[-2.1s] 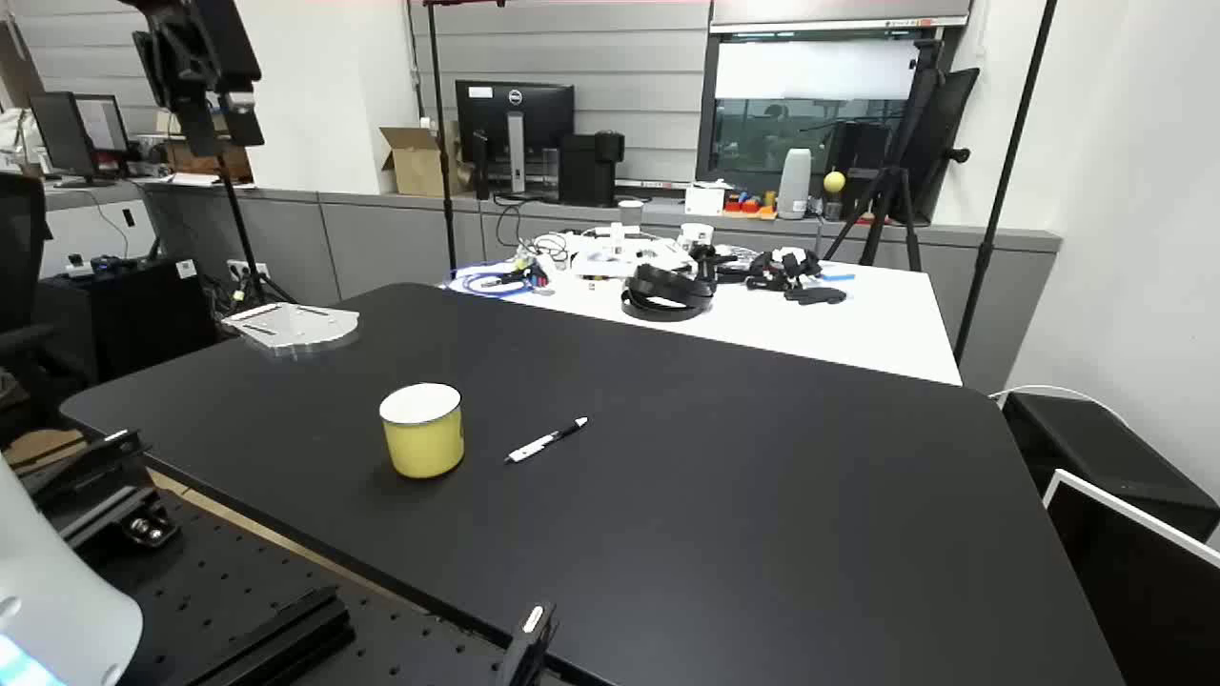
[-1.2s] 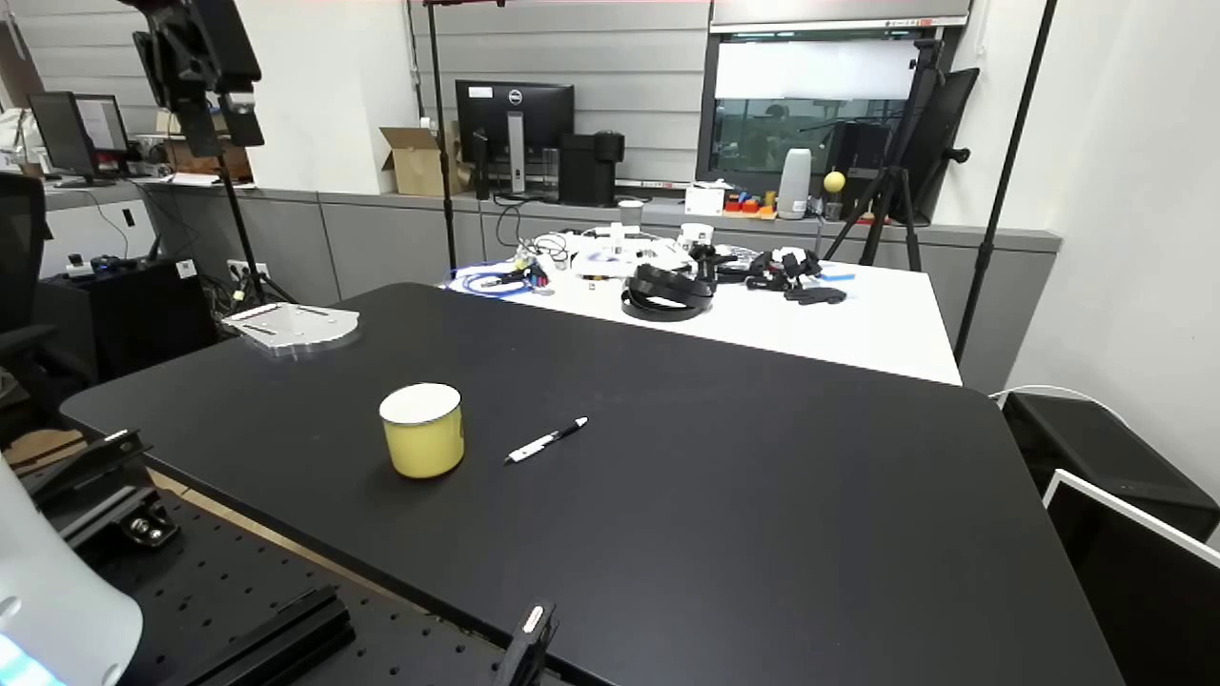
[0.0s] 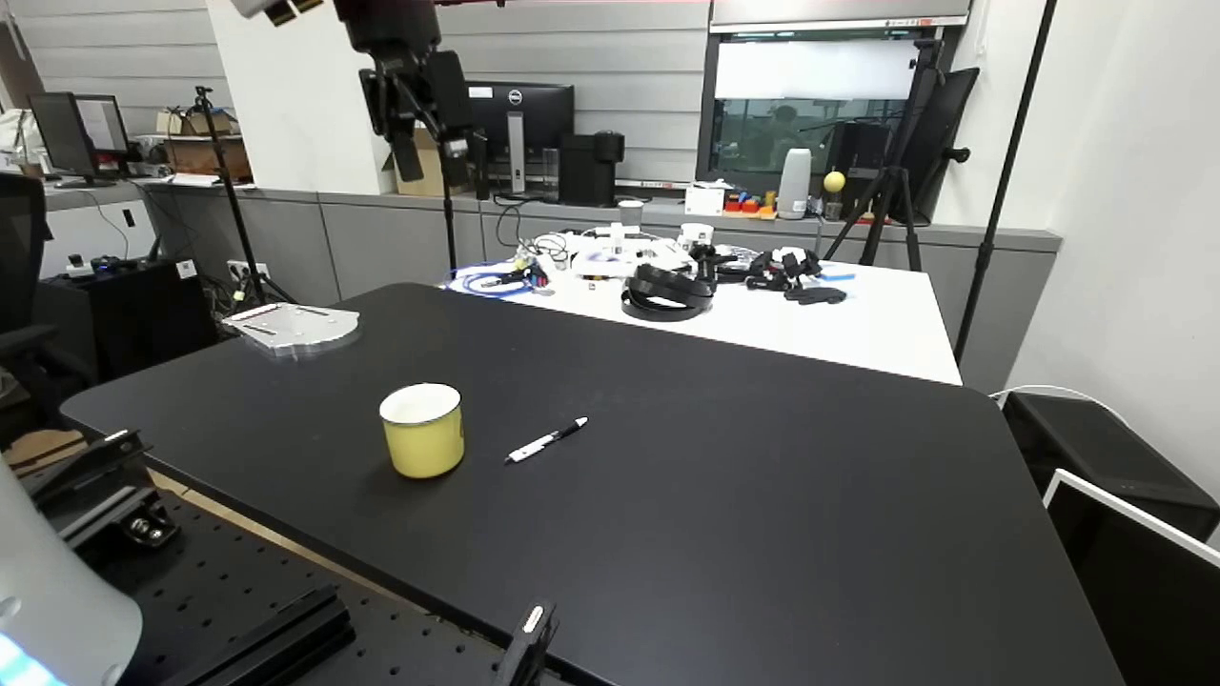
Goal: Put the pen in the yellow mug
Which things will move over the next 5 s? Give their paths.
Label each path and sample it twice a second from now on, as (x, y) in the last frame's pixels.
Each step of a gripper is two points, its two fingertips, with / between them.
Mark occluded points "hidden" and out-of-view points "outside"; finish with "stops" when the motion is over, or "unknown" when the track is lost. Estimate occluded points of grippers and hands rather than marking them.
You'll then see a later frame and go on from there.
gripper: (458, 181)/(415, 177) (539, 233)/(495, 220) (569, 278)/(525, 260) (561, 336)/(518, 314) (574, 395)/(532, 374) (564, 432)/(524, 410) (565, 432)/(524, 411) (565, 432)/(524, 411) (565, 432)/(524, 410) (566, 431)/(526, 406) (567, 442)/(528, 415)

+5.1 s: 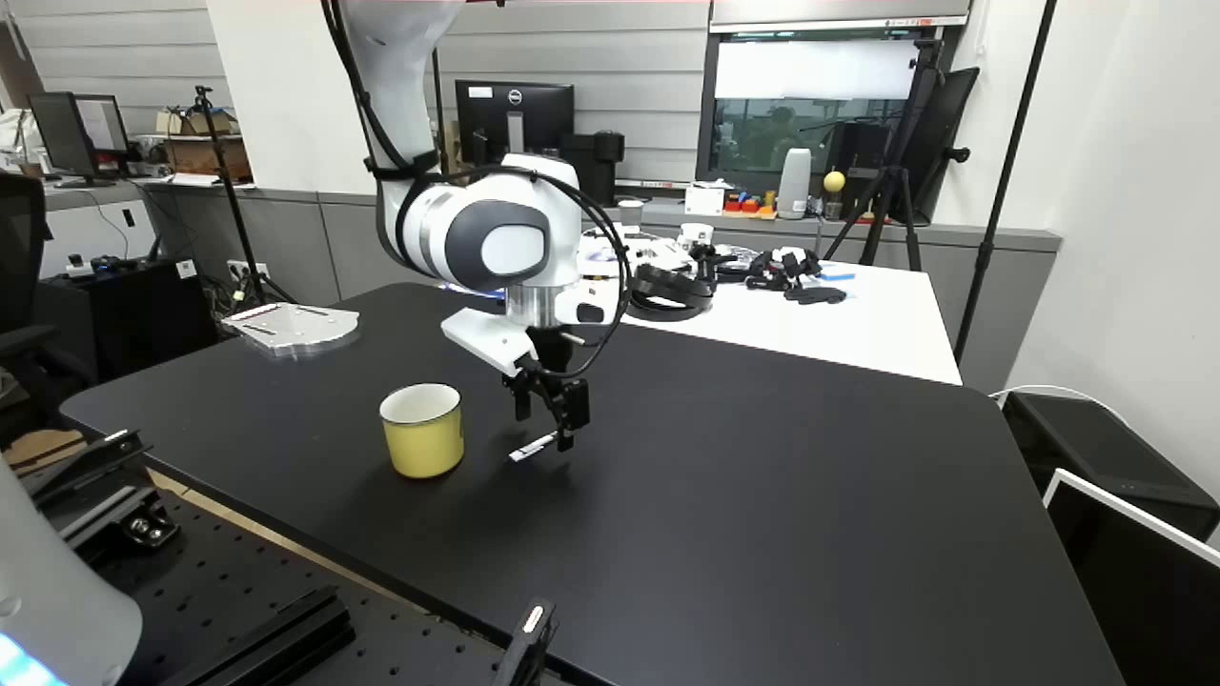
black and white pen: (547, 440) (547, 440) (554, 442) (575, 447) (560, 440) (536, 430) (512, 421) (503, 396) (480, 373) (456, 357) (433, 344)
gripper: (566, 445)/(527, 418) (560, 450)/(532, 431) (557, 445)/(550, 440) (580, 451)/(575, 447) (578, 442)/(574, 438) (543, 435)/(538, 431) (512, 427)/(507, 424) (507, 402)/(503, 399) (485, 381)/(479, 378) (460, 366)/(455, 364) (435, 350)/(430, 348)

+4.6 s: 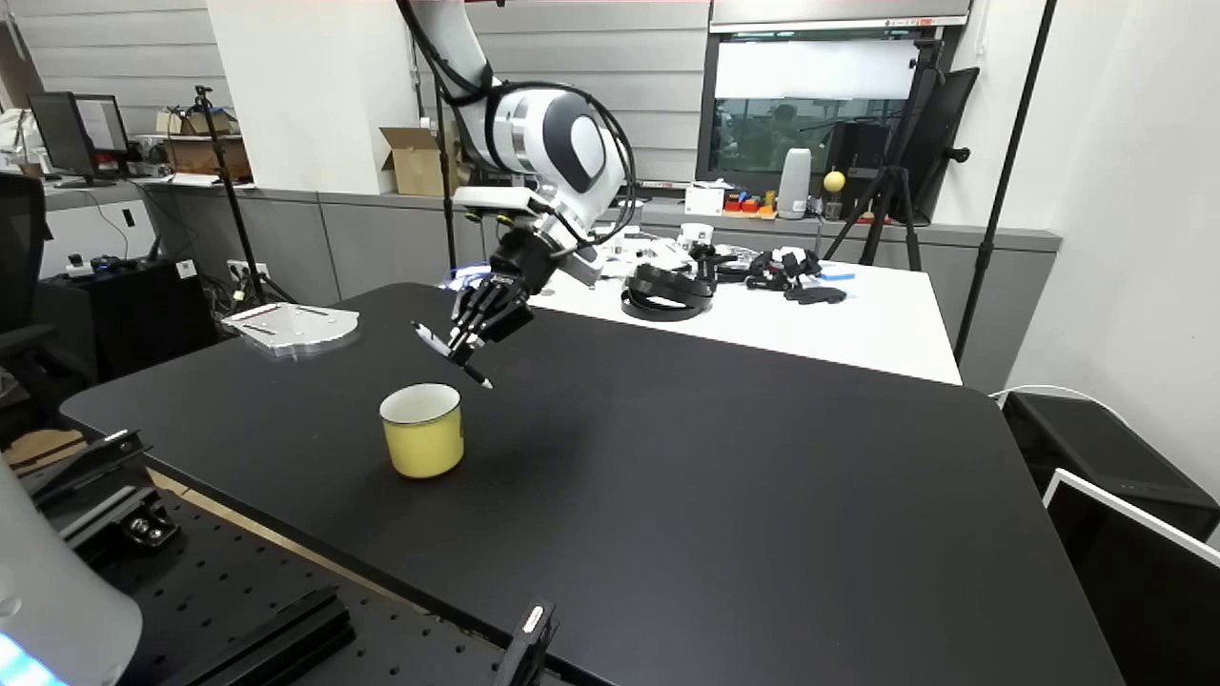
black and white pen: (452, 354) (428, 341) (407, 335) (396, 346) (391, 366) (393, 383) (399, 406) (405, 425) stops
gripper: (457, 363)/(451, 361) (430, 347)/(425, 345) (411, 341)/(405, 338) (400, 354)/(394, 351) (394, 375)/(389, 372) (397, 394)/(391, 391) (399, 403)/(393, 399) (413, 406)/(388, 391) (435, 392)/(392, 366) (440, 378)/(396, 352) (441, 377)/(395, 351)

